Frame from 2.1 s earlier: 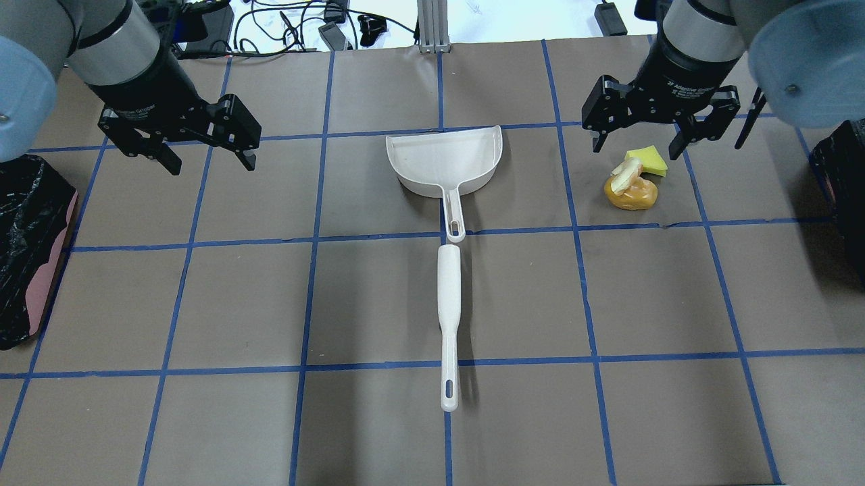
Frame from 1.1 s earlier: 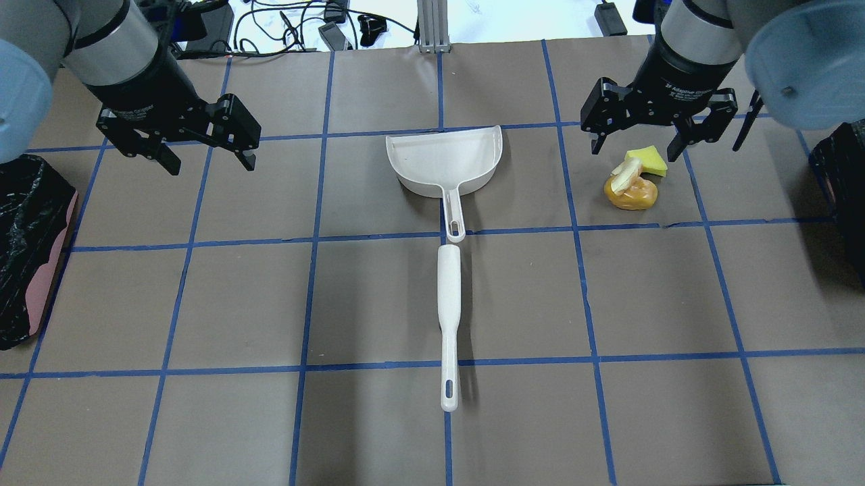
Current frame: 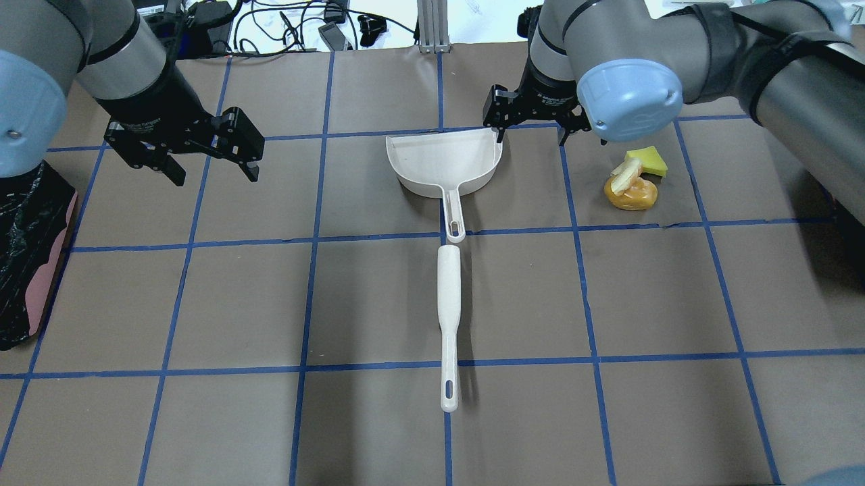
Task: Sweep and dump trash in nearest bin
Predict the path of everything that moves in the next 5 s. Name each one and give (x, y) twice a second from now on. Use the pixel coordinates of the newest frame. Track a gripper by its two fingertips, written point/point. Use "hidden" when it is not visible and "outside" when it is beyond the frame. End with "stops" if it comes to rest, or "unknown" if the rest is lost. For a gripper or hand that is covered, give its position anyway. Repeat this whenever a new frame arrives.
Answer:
white dustpan: (446, 169) (446, 169) (446, 169) (446, 169) (446, 169) (446, 168) (445, 166) (445, 165) (458, 127) (526, 84) (591, 85)
robot's left gripper: (186, 180)/(254, 176) (212, 215)/(277, 209) (266, 269)/(328, 266) (299, 307)/(362, 307) (344, 336)/(404, 337) (379, 351)/(438, 351) (405, 357)/(462, 356) (419, 371)/(470, 371) (436, 377)/(457, 376) stops
robot's right gripper: (500, 139)/(557, 142) (449, 152)/(502, 150) (422, 197)/(470, 193) (436, 228)/(480, 222) (437, 227)/(475, 222) (440, 227)/(469, 224) (440, 222)/(465, 219) (442, 219)/(463, 217) (457, 181)/(475, 180) (540, 132)/(559, 129) (642, 126)/(661, 117)

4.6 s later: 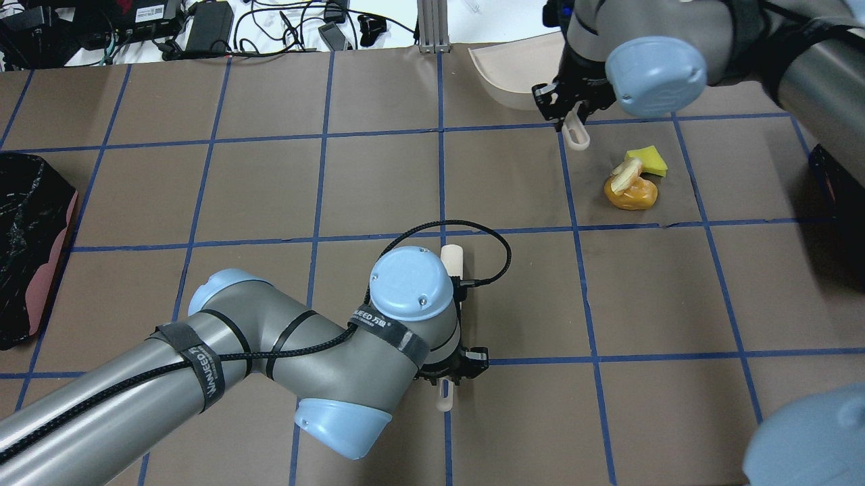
white dustpan: (538, 77) (602, 86) (666, 95) (710, 112) (744, 144) (760, 162) (755, 172) (749, 185) (746, 194) stops
white hand brush: (449, 321) (449, 314) (450, 307) (453, 270) (474, 221) (502, 204) (533, 201) (558, 207) (572, 213) (586, 212) (599, 210)
robot's left gripper: (436, 380)/(455, 379) (432, 380)/(459, 379) (444, 378)/(460, 377) (459, 332)/(476, 328) (492, 273)/(508, 266) (524, 252)/(538, 243) (562, 243)/(574, 233) (590, 253)/(601, 243) (603, 259)/(615, 248) (616, 252)/(628, 242) (632, 263)/(643, 253)
robot's right gripper: (560, 128)/(579, 124) (656, 126)/(675, 117) (737, 128)/(753, 116) (805, 138)/(813, 124) (859, 156)/(859, 140) outside (863, 177)/(861, 162) (854, 187)/(850, 172) (849, 181)/(843, 166) stops

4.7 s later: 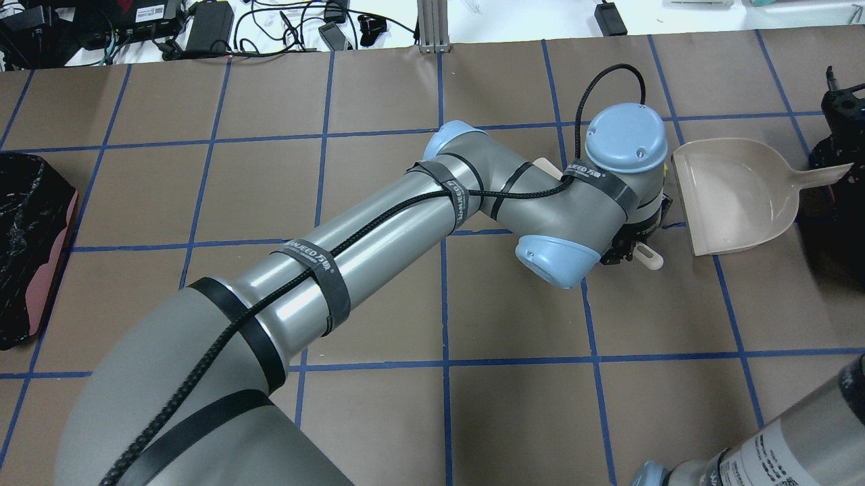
white dustpan: (745, 194) (742, 191) (740, 189) (738, 186) (737, 186) (734, 186) (730, 185) (729, 184) (727, 184) (720, 179) (714, 169)
white hand brush: (595, 211) (602, 210) (610, 209) (619, 205) (635, 193) (663, 190) (685, 192) (692, 192) (700, 192) (659, 174) (597, 148)
yellow sponge piece: (651, 161) hidden hidden hidden hidden hidden (695, 144) hidden hidden hidden hidden
robot's left gripper: (625, 255)/(636, 244) (636, 262)/(648, 252) (640, 256)/(652, 247) (638, 252)/(652, 244) (646, 241)/(660, 236) (672, 241)/(687, 236) (699, 250)/(715, 246) (720, 259)/(737, 255) (709, 249)/(726, 245) (663, 232)/(680, 229) (598, 203)/(614, 200)
robot's right gripper: (845, 182)/(839, 167) (845, 181)/(840, 166) (849, 177)/(844, 162) (837, 179)/(833, 164) (836, 179)/(831, 164) (834, 181)/(830, 166) (825, 193)/(822, 178) (822, 193)/(819, 178) (824, 190)/(821, 175) (810, 188)/(807, 173) (807, 188)/(805, 173)

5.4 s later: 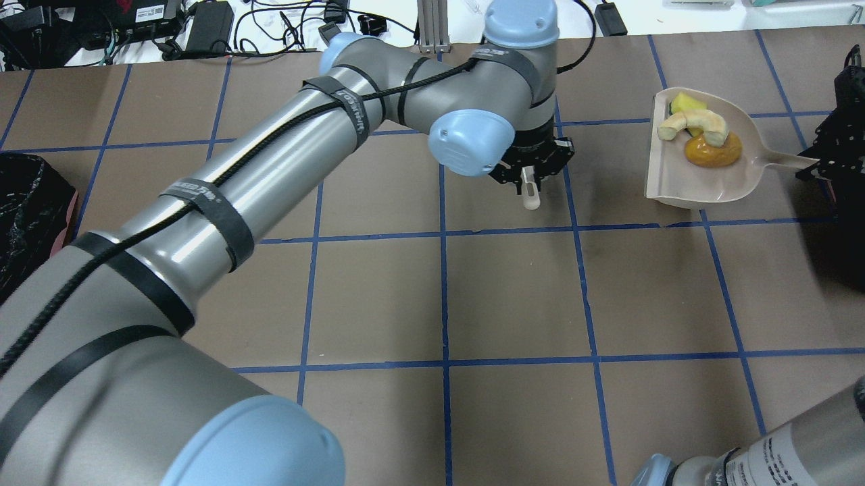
white dustpan: (712, 149) (749, 118) (811, 112) hidden hidden hidden hidden hidden hidden hidden hidden
white hand brush: (526, 126) (465, 166) (442, 243) (444, 268) (446, 293) (442, 305) (441, 309) (446, 316) stops
yellow sponge piece: (688, 105) (734, 77) (797, 68) hidden hidden hidden hidden hidden hidden hidden hidden
pale curved food scrap: (693, 124) (737, 96) (802, 89) hidden hidden hidden hidden hidden hidden hidden hidden
orange-brown bread roll: (712, 149) (757, 123) (820, 116) hidden hidden hidden hidden hidden hidden hidden hidden
robot's left gripper: (521, 190)/(536, 188) (454, 237)/(470, 235) (430, 308)/(446, 307) (431, 342)/(448, 342) (433, 351)/(449, 352) (426, 359)/(442, 361) (423, 365)/(439, 366) (416, 365)/(447, 368) (407, 356)/(455, 358) (400, 334)/(454, 335) (356, 236)/(414, 234)
robot's right gripper: (803, 173)/(802, 159) (847, 147)/(847, 131) outside outside outside outside outside outside outside outside outside

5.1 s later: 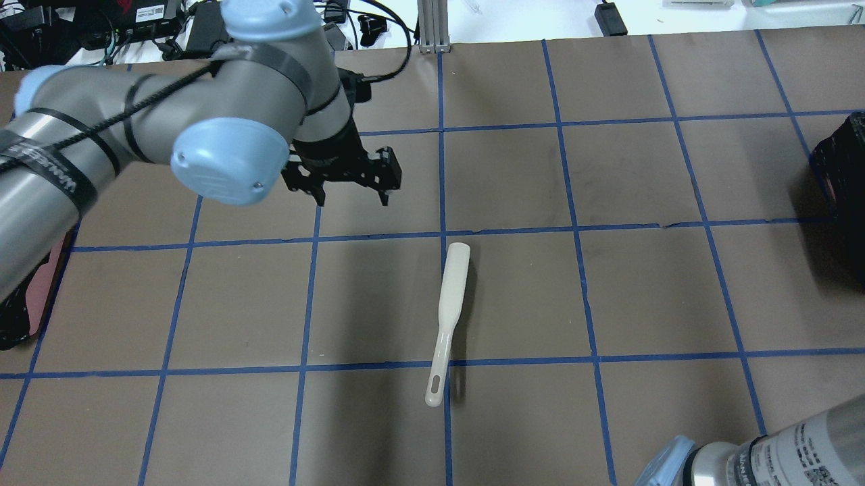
white dustpan: hidden (800, 84) (698, 75) (584, 65) (496, 73) (449, 106) (434, 127) (426, 134) (437, 141) (445, 149) (444, 159)
robot's left gripper: (325, 203)/(384, 202) (230, 156)/(289, 151) (197, 150)/(259, 146) (185, 160)/(251, 156) (182, 167)/(248, 163) stops
robot's right gripper: outside outside (762, 77)/(770, 61) (600, 96)/(614, 86) (518, 118)/(536, 114) (453, 157)/(471, 155) (428, 180)/(444, 179) (433, 190)/(449, 186) (446, 197)/(462, 193) (451, 203)/(468, 200) (447, 213)/(465, 210)

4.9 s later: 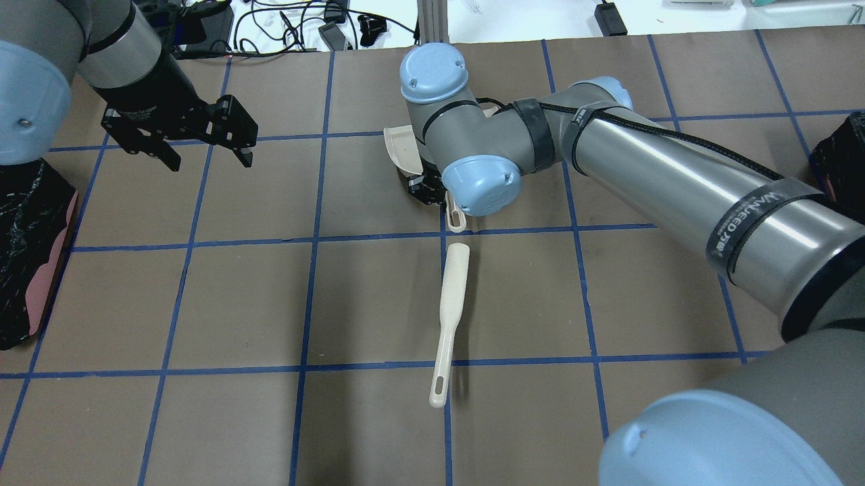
robot's right gripper: (447, 210)/(464, 207) (450, 219)/(467, 216) (448, 219)/(466, 216) (445, 220)/(463, 217) (441, 218)/(467, 214) (434, 188)/(485, 181) (509, 125)/(569, 115) (577, 109)/(645, 103) (600, 117)/(675, 116) (631, 122)/(710, 123) (625, 128)/(699, 136)

